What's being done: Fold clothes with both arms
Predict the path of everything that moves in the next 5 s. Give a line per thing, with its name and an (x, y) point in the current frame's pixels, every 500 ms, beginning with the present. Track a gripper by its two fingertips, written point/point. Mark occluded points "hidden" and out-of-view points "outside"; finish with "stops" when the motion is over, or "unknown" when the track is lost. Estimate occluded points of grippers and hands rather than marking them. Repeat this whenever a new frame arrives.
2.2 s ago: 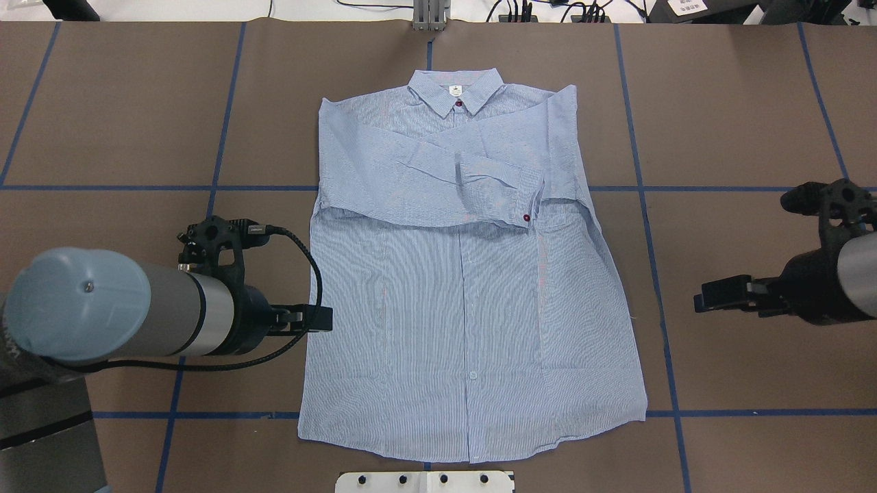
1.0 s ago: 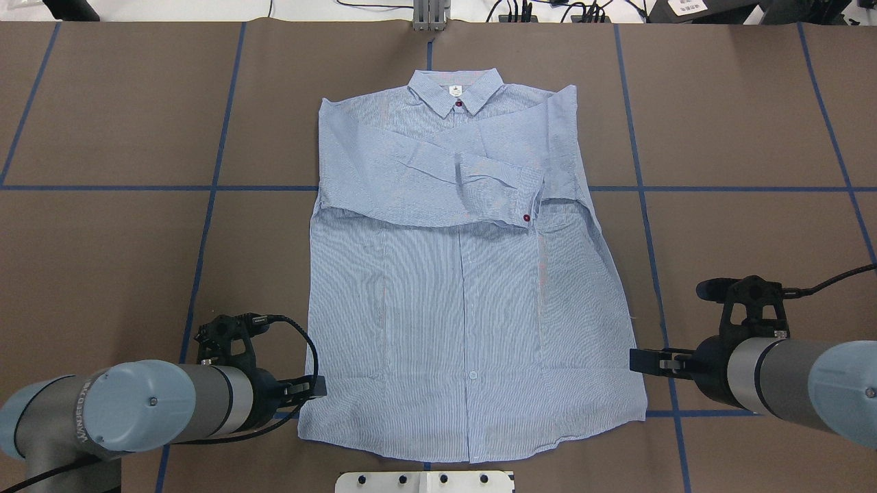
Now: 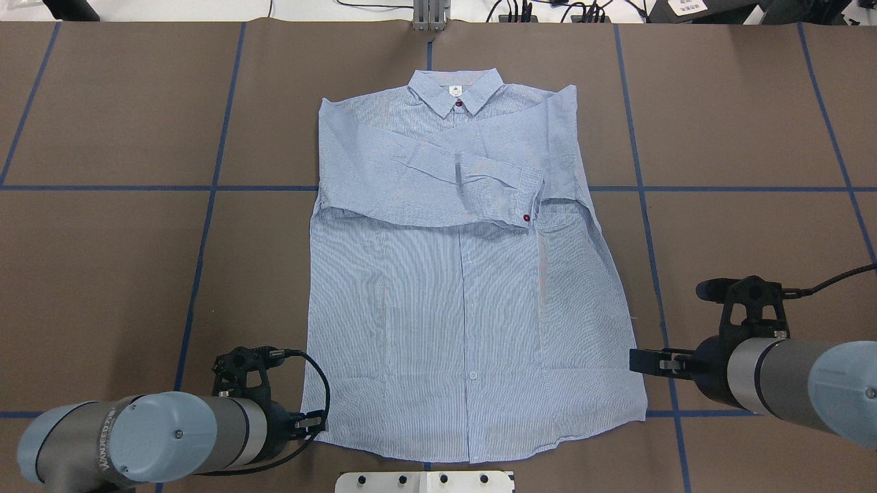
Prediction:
robot's left gripper: (291, 428)/(322, 422) (297, 429)/(324, 424) (296, 428)/(322, 424) (295, 429)/(320, 425) (307, 427)/(308, 427) (308, 425)/(308, 425) (312, 425)/(313, 424) (316, 422)/(316, 422) stops
robot's right gripper: (634, 357)/(693, 361) (634, 357)/(693, 361) (633, 357)/(693, 361) (634, 357)/(693, 361) (634, 357)/(693, 360) (633, 360)/(692, 363) (629, 371)/(688, 376) (619, 386)/(671, 391) (628, 397)/(671, 401) (632, 397)/(670, 401) (631, 397)/(663, 400)

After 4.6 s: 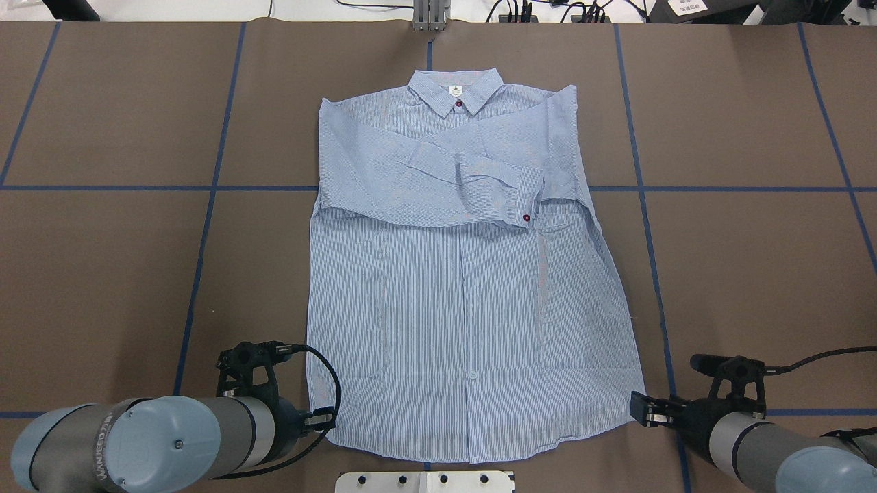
light blue striped shirt: (463, 278) (463, 278) (463, 278) (463, 278) (463, 278) (463, 278) (462, 295) (458, 321) (450, 306) (444, 253) (444, 236)
robot's left gripper: (317, 419)/(318, 419) (317, 419)/(318, 419) (317, 419)/(318, 419) (317, 419)/(318, 419) (317, 419)/(318, 419) (318, 418)/(319, 418) (307, 441)/(308, 441) (275, 462)/(276, 462) (304, 326)/(305, 325) (271, 208)/(271, 207) (272, 170)/(273, 170)
robot's right gripper: (632, 397)/(668, 400) (630, 398)/(660, 400) (626, 401)/(652, 403) (625, 402)/(650, 404) (635, 404)/(635, 404) (629, 402)/(629, 402) (631, 420)/(631, 420) (660, 428)/(660, 428) (608, 318)/(608, 318) (606, 189)/(606, 189) (598, 145)/(598, 145)

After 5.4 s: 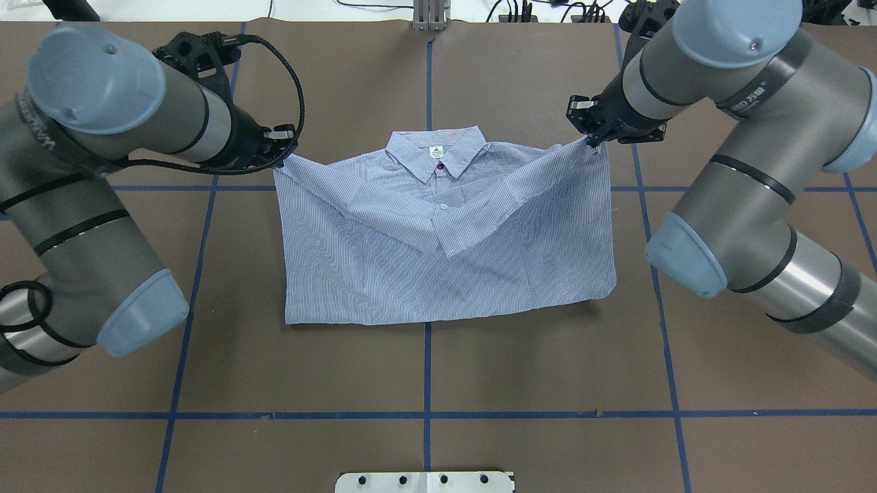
light blue striped shirt: (445, 233) (445, 230) (444, 231) (444, 231) (444, 231) (444, 231) (444, 231) (442, 232) (438, 233) (426, 226) (407, 214)
robot's left gripper: (284, 152)/(285, 152) (289, 153)/(290, 153) (275, 159)/(301, 158) (235, 194)/(286, 196) (251, 254)/(297, 256) (270, 287)/(311, 289) (282, 302)/(312, 303) (287, 311)/(314, 312) (297, 313)/(298, 313) (267, 288)/(268, 288) (246, 185)/(246, 185)
robot's right gripper: (585, 138)/(585, 138) (580, 142)/(580, 142) (561, 139)/(582, 143) (553, 136)/(605, 146) stops

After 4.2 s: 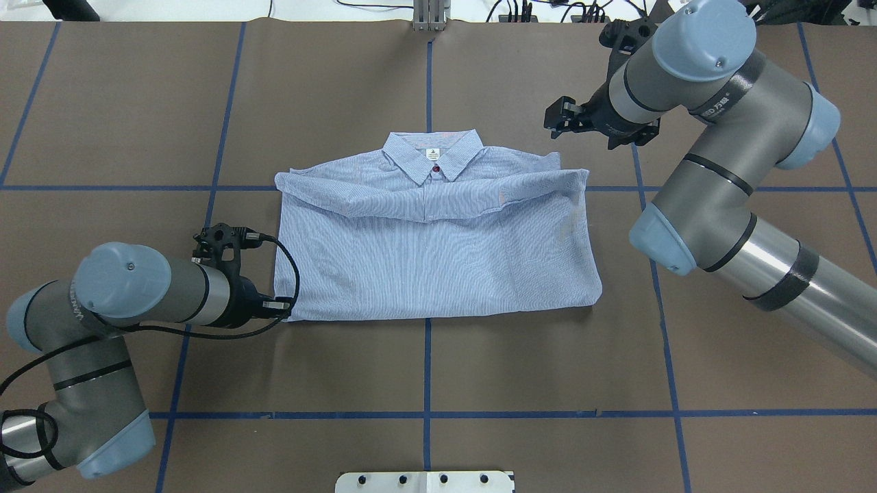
light blue striped shirt: (437, 233) (418, 221) (399, 209) (389, 193) (386, 191) (385, 190) (385, 190) (385, 190) (385, 190) (394, 217) (400, 233)
robot's left gripper: (287, 311)/(288, 311) (249, 252)/(249, 252) (256, 138)/(257, 138) (280, 83)/(281, 84) (240, 102)/(273, 107) (211, 115)/(256, 121) (211, 116)/(257, 121) stops
robot's right gripper: (554, 134)/(606, 144) (553, 135)/(605, 145) (552, 137)/(604, 146) (550, 140)/(602, 149) (522, 159)/(573, 172) (488, 203)/(532, 227) (478, 237)/(512, 263) (470, 261)/(501, 285) (487, 266)/(493, 271) (488, 296)/(489, 297) (481, 337)/(483, 339)

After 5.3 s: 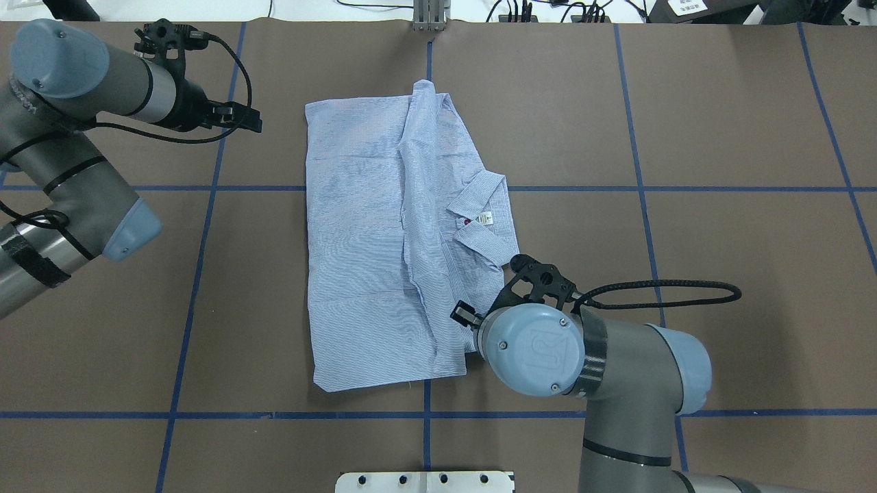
robot's left gripper: (214, 123)/(259, 127) (213, 126)/(258, 131) (202, 144)/(246, 149) (168, 156)/(210, 168) (152, 159)/(194, 173) stops
robot's right gripper: (478, 324)/(499, 337) (460, 249)/(517, 266) (443, 212)/(502, 220) (400, 204)/(456, 201) (380, 210)/(429, 191) (388, 240)/(425, 209) (400, 253)/(431, 217) (399, 260)/(431, 226) (423, 251)/(453, 215) (526, 231)/(556, 190) (586, 228)/(622, 185)

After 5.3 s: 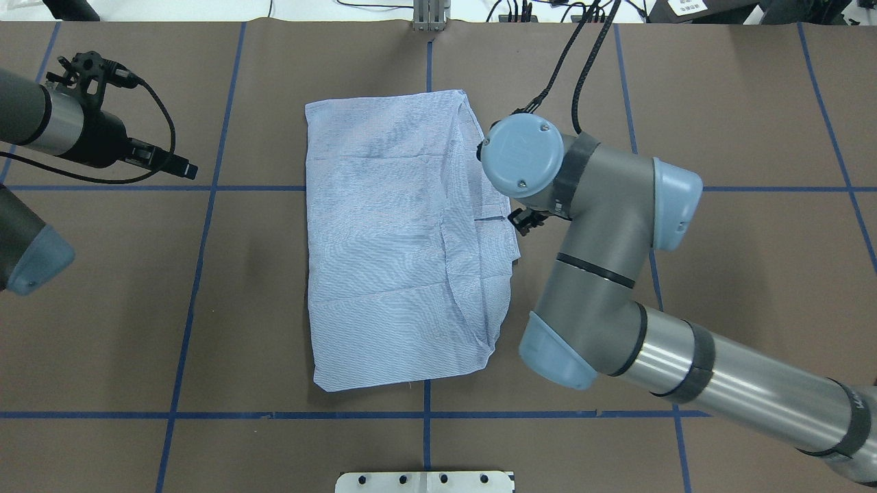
robot's right gripper: (541, 220)/(583, 182) (447, 192)/(491, 165) (426, 173)/(468, 151) (438, 173)/(478, 149) (452, 178)/(490, 151) (465, 176)/(501, 146) (448, 163)/(488, 139) (452, 169)/(492, 147) (472, 178)/(508, 148) (509, 183)/(544, 151) (521, 166)/(560, 132)

